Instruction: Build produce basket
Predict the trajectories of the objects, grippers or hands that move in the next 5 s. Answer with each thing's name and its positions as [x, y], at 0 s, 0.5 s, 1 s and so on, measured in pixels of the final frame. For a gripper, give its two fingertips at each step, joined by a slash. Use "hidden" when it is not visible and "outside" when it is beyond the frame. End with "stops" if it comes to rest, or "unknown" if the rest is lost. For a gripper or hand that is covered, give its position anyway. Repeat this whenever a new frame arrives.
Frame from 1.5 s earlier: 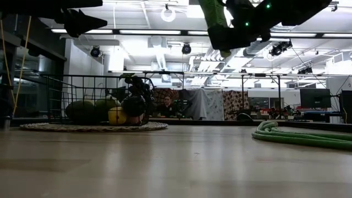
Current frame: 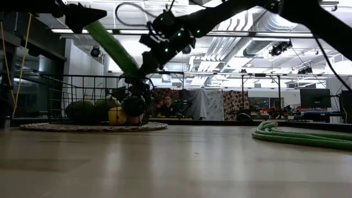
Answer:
corn in green husk: [113, 49] [108, 63] [104, 78] [98, 85] stops
robot's left gripper: [106, 12]/outside [106, 12]/outside [106, 13]/outside [106, 13]/outside [106, 15]/outside [106, 16]/outside [106, 15]/outside [106, 17]/outside stops
robot's right gripper: [137, 76]/[137, 76] [141, 89]/[142, 89] [143, 89]/[147, 87] [149, 85]/[154, 82] [181, 71]/[183, 70] [229, 65]/[230, 67] [230, 58]/[233, 65] [205, 29]/[206, 38] [203, 30]/[204, 38] [231, 61]/[234, 78] outside

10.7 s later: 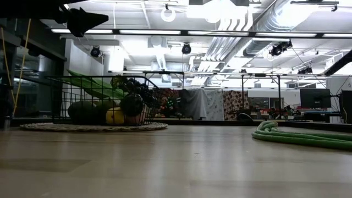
red bell pepper: hidden hidden hidden [168, 51] [146, 57] [143, 44] [146, 50] [146, 60] [143, 71] [141, 74] [141, 74]
robot's left gripper: [108, 17]/outside [108, 17]/outside [107, 13]/outside [107, 19]/outside [108, 26]/[100, 5] [108, 16]/outside [108, 18]/outside [110, 22]/[104, 2] [110, 26]/[105, 6] stops
robot's right gripper: outside outside [250, 43]/[252, 68] [158, 33]/[161, 45] [141, 52]/[143, 59] [141, 25]/[147, 34] [145, 37]/[152, 42] [133, 58]/[141, 63] [136, 67]/[146, 72] [136, 66]/[145, 70] [136, 64]/[145, 68]

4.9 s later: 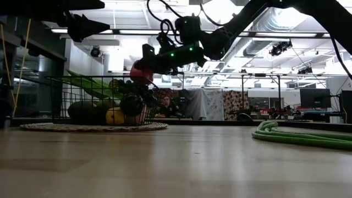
red bell pepper: [141, 74] [141, 77] [143, 88] stops
robot's left gripper: [110, 26]/[105, 6] [110, 27]/[105, 7] [109, 29]/[105, 10] [109, 31]/[105, 13] [110, 22]/[106, 5] [110, 17]/outside [110, 17]/outside [110, 17]/outside [110, 17]/outside [110, 17]/outside [110, 19]/[106, 1]
robot's right gripper: [136, 65]/[145, 69] [131, 62]/[142, 63] [146, 68]/[160, 67] [159, 52]/[169, 55] [213, 5]/[209, 22] [216, 6]/[213, 23] [214, 13]/[212, 29] [214, 17]/[212, 33] [257, 45]/[257, 69] outside outside

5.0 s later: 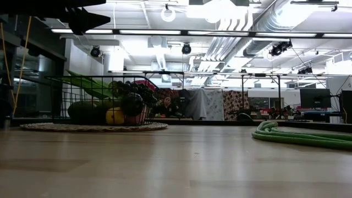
robot's right gripper: outside outside outside outside outside outside outside outside outside outside [300, 0]/[300, 0]

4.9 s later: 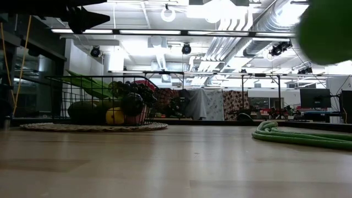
round green fruit: [329, 30] [218, 21] [149, 32] [127, 54] [110, 69] [94, 89] [82, 93] [79, 93] stops
robot's left gripper: [110, 17]/outside [110, 14]/outside [110, 10]/outside [106, 2]/outside [106, 2]/outside [106, 2]/outside [106, 5]/outside [107, 5]/outside [115, 22]/[109, 4] [115, 31]/[105, 8] [115, 36]/[105, 11]
robot's right gripper: [342, 0]/[342, 0] [208, 1]/[208, 1] [151, 15]/[151, 15] [131, 45]/[131, 45] [117, 45]/[117, 45] [118, 61]/[118, 61] [157, 52]/[157, 52] [211, 48]/[211, 48] [213, 20]/[213, 20] [206, 28]/[206, 28] [232, 86]/[245, 91]

